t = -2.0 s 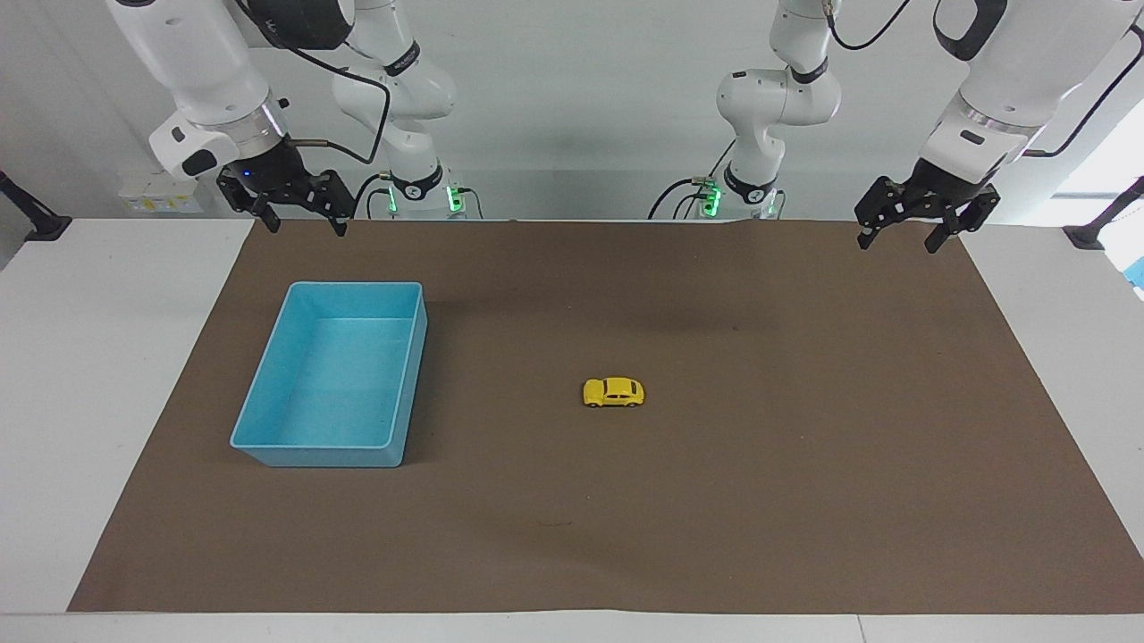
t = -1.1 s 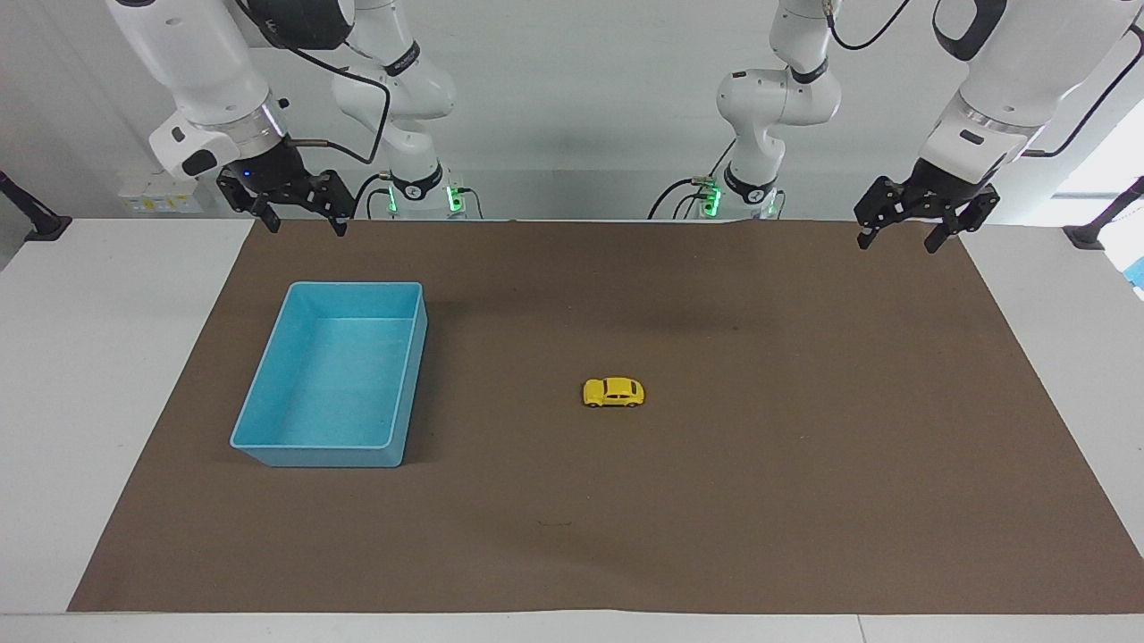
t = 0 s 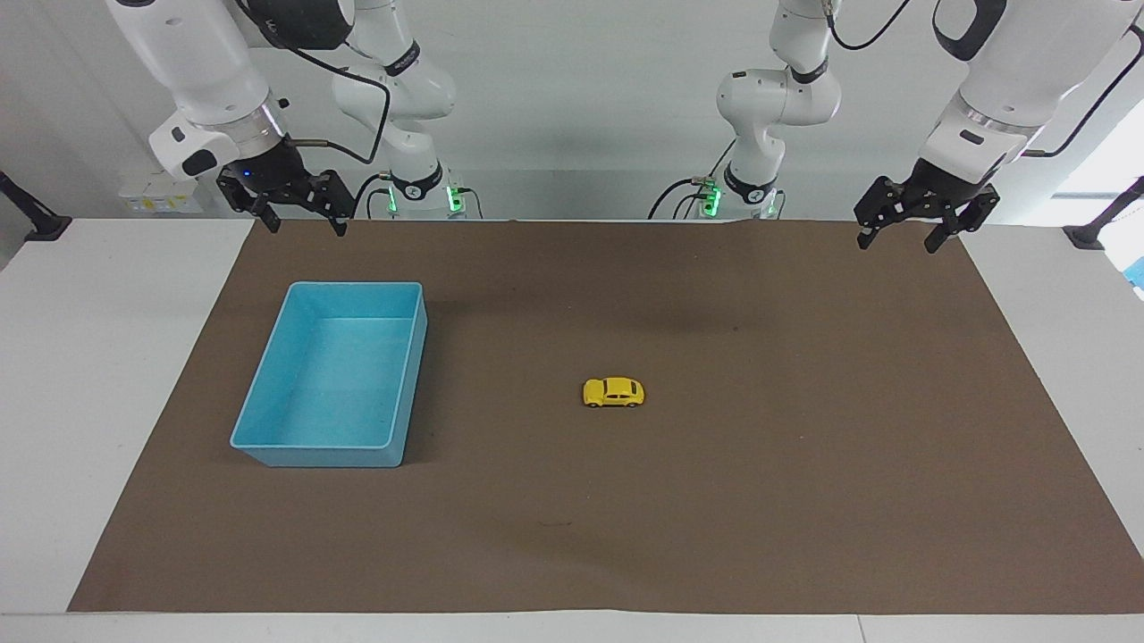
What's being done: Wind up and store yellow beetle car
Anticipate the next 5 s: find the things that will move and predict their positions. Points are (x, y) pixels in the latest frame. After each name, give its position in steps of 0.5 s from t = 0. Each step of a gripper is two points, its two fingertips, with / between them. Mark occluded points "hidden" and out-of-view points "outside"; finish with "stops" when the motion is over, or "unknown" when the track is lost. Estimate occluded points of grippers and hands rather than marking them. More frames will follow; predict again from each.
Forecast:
robot's left gripper: (867, 246)/(930, 249) (867, 246)/(930, 248) (867, 246)/(930, 248) (868, 247)/(929, 247) (864, 257)/(915, 243) (858, 270)/(889, 240) (863, 281)/(870, 240) (828, 296)/(824, 252) (795, 305)/(786, 259) (721, 333)/(715, 287) (673, 369)/(670, 324)

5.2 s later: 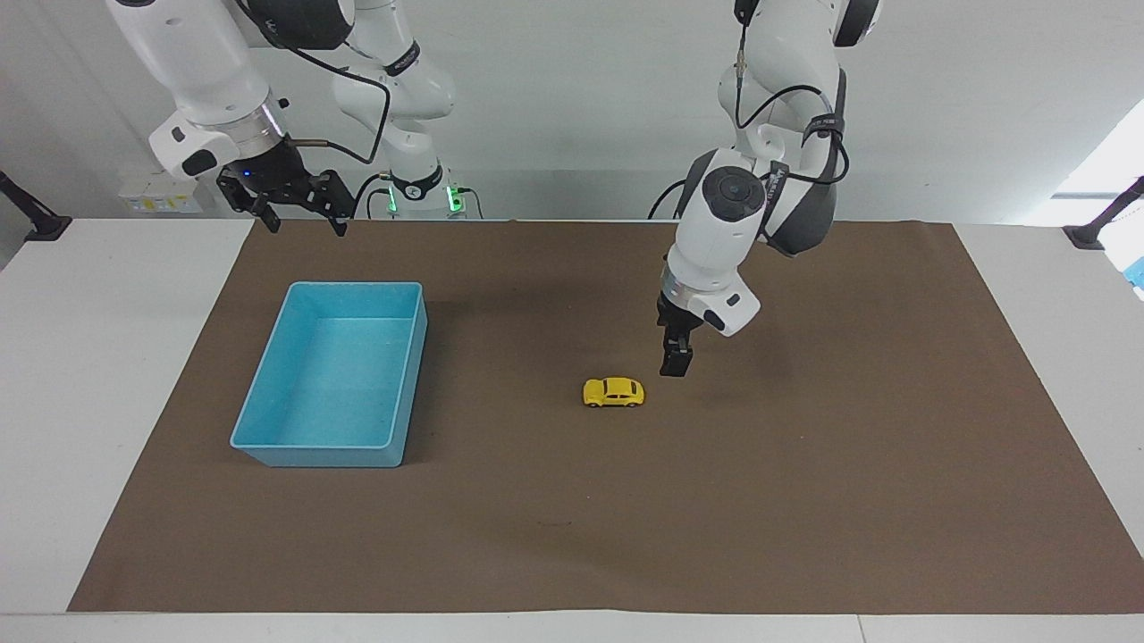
yellow beetle toy car: (613, 391) (613, 391) (613, 391) (613, 391) (614, 392) (617, 393) (637, 395) (665, 397) (677, 397) stops
robot's left gripper: (667, 376)/(663, 330) (635, 398)/(633, 353) (622, 412)/(619, 368) (620, 410)/(618, 372) (619, 402)/(619, 382) (623, 402)/(621, 383) (646, 404)/(643, 385) (676, 406)/(672, 387) (688, 407)/(683, 387) (688, 407)/(684, 387) (707, 425)/(697, 385)

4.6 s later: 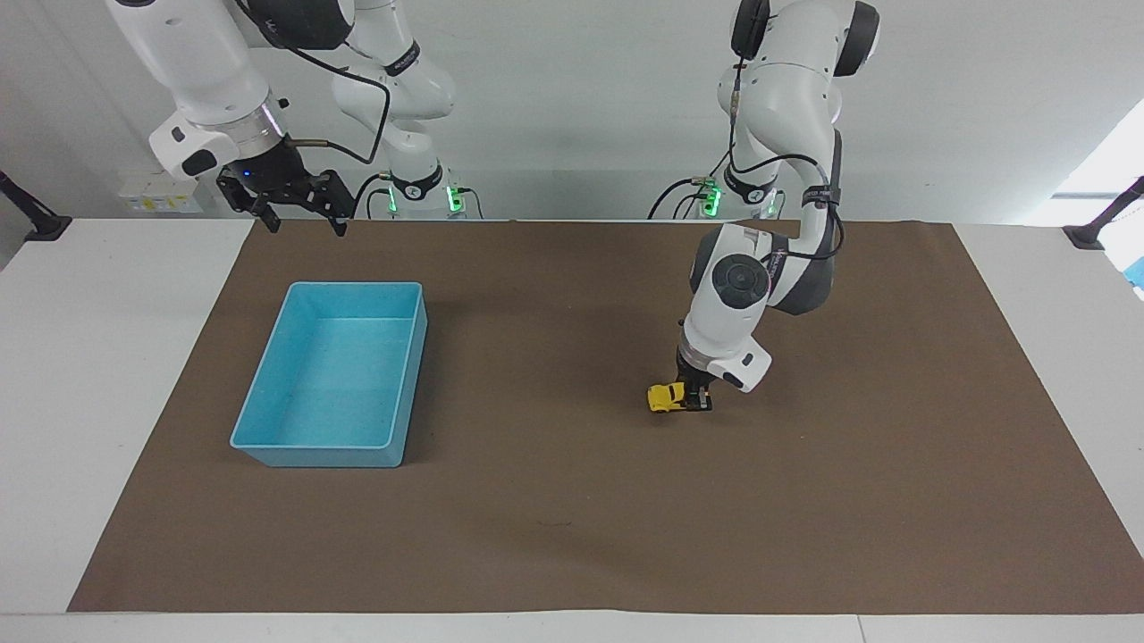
yellow beetle toy car: (677, 397) (674, 397) (537, 399) (455, 402) (445, 404) stops
robot's left gripper: (688, 407)/(684, 387) (716, 427)/(703, 383) (725, 426)/(710, 381) (725, 426)/(711, 381) (725, 426)/(711, 381) (734, 422)/(718, 376) (741, 409)/(731, 364) (762, 388)/(761, 343) (788, 364)/(795, 323) (827, 347)/(840, 310) (878, 322)/(902, 291)
robot's right gripper: (278, 227)/(340, 231) (278, 227)/(340, 231) (278, 227)/(340, 231) (278, 227)/(340, 231) (278, 227)/(340, 231) (278, 227)/(340, 231) (278, 227)/(340, 231) (283, 234)/(345, 237) (315, 252)/(376, 254) (354, 264)/(409, 277) (381, 274)/(424, 301)

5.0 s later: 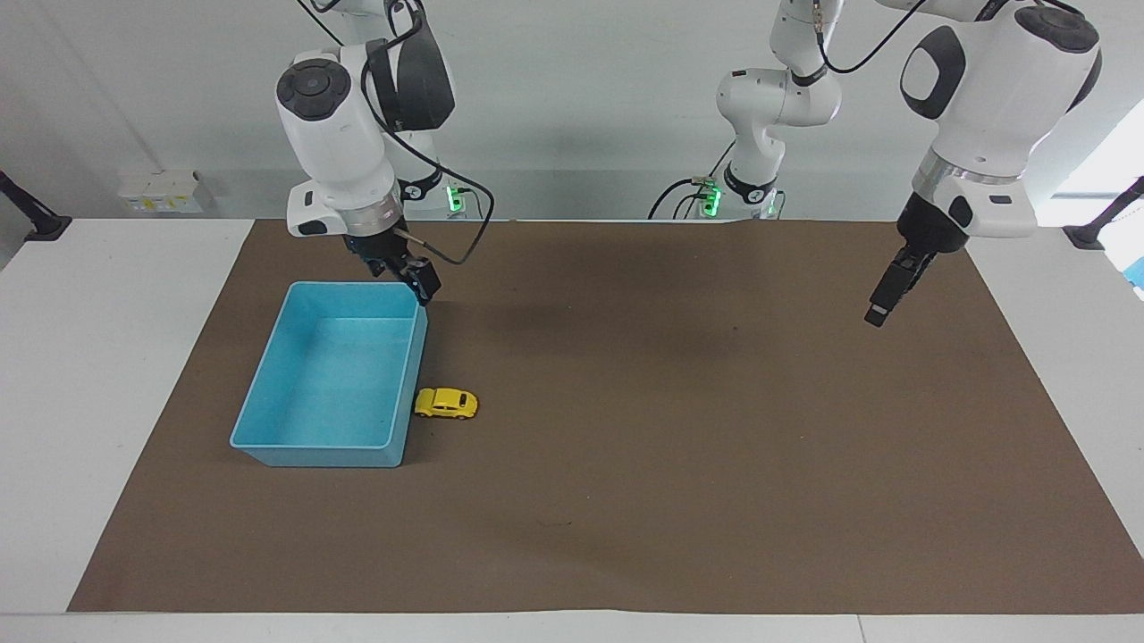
yellow beetle toy car: (445, 404) (445, 404) (445, 404) (445, 404) (445, 404) (445, 404) (445, 404) (445, 404) (445, 400) (450, 393) (454, 378)
robot's left gripper: (880, 321)/(904, 291) (926, 293)/(961, 270) (935, 269)/(990, 260) (911, 253)/(973, 252) (881, 240)/(944, 241) (868, 230)/(930, 232) (859, 230)/(921, 233) (878, 231)/(940, 233) stops
robot's right gripper: (381, 274)/(424, 301) (407, 288)/(432, 327) (420, 303)/(429, 348) (423, 315)/(421, 361) (427, 332)/(424, 378) (434, 356)/(432, 401) (441, 372)/(438, 415) (446, 376)/(441, 418) (447, 390)/(445, 411) (451, 388)/(450, 408) (457, 372)/(457, 393)

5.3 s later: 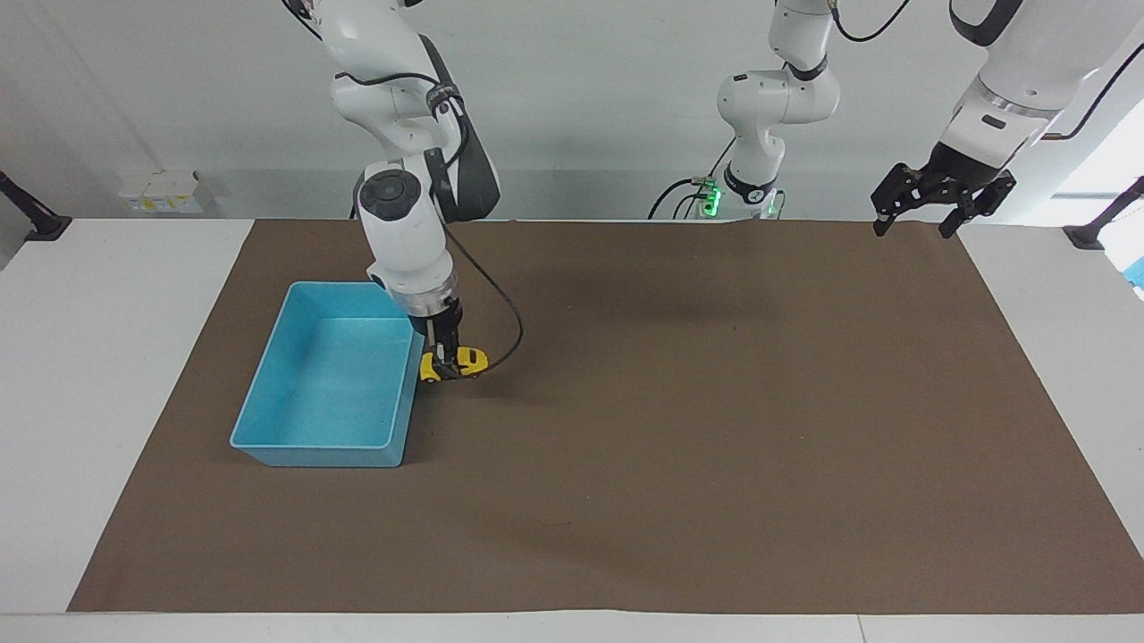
yellow beetle toy car: (454, 364) (441, 336) (425, 318) (391, 315) (356, 311) (328, 313) (330, 330) (340, 355) (345, 369) (351, 377) (352, 379)
robot's right gripper: (454, 356)/(454, 377) (443, 325)/(448, 345) (425, 307)/(437, 324) (385, 304)/(401, 319) (349, 299)/(371, 309) (321, 300)/(347, 303) (321, 323)/(348, 324) (329, 347)/(353, 349) (339, 362)/(362, 364) (344, 371)/(367, 371) (343, 371)/(366, 372)

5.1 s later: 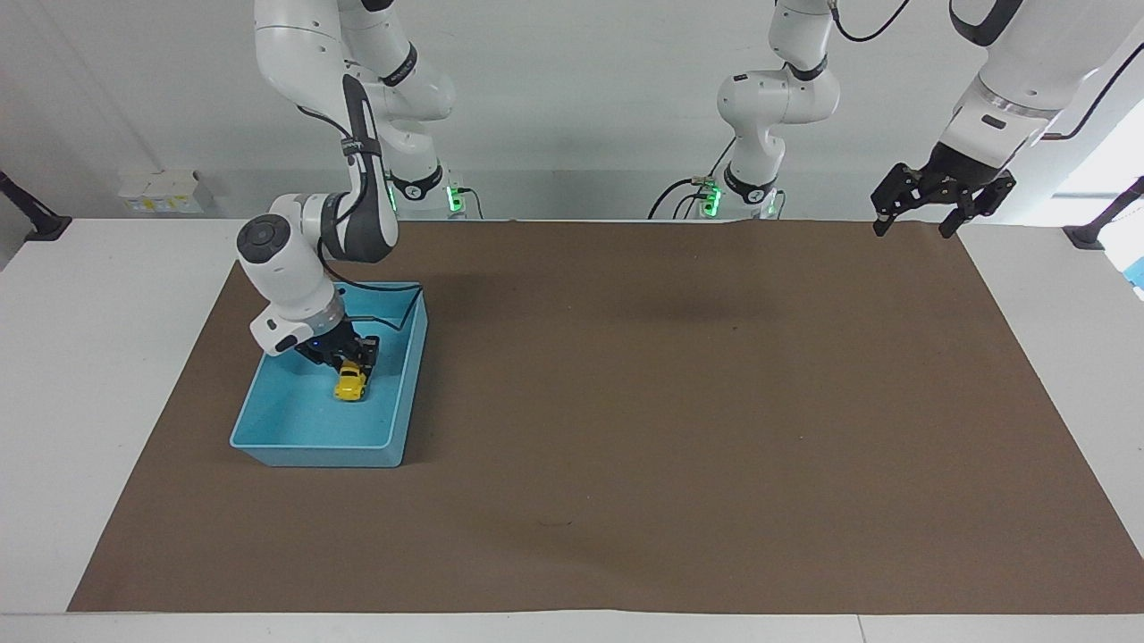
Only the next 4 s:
robot's right gripper: (344, 371)/(366, 372) (339, 370)/(374, 371) (323, 366)/(373, 367) (321, 349)/(373, 351) (313, 324)/(368, 326) (302, 279)/(360, 281) (289, 245)/(350, 247) stops

